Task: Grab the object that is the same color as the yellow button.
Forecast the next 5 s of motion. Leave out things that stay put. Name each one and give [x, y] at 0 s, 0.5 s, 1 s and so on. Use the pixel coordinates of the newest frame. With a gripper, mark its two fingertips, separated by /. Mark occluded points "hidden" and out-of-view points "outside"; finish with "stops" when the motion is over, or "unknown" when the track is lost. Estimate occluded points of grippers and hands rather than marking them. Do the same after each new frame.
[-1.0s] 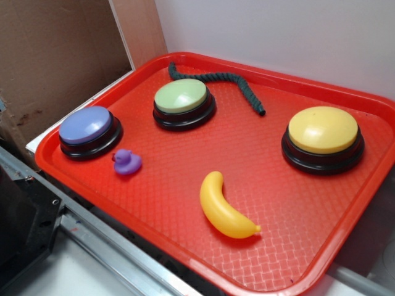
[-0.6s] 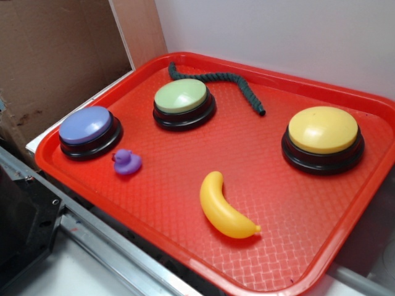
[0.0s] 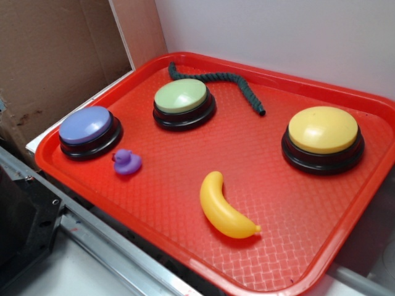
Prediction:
robot's right gripper: outside outside [109, 19]/[163, 36] [122, 108]/[167, 127] [177, 138]/[231, 144] [169, 116]/[236, 123] [167, 115]/[234, 121] [164, 114]/[233, 112] [194, 168]/[255, 158] [195, 204]/[252, 204] [200, 206]/[241, 208]

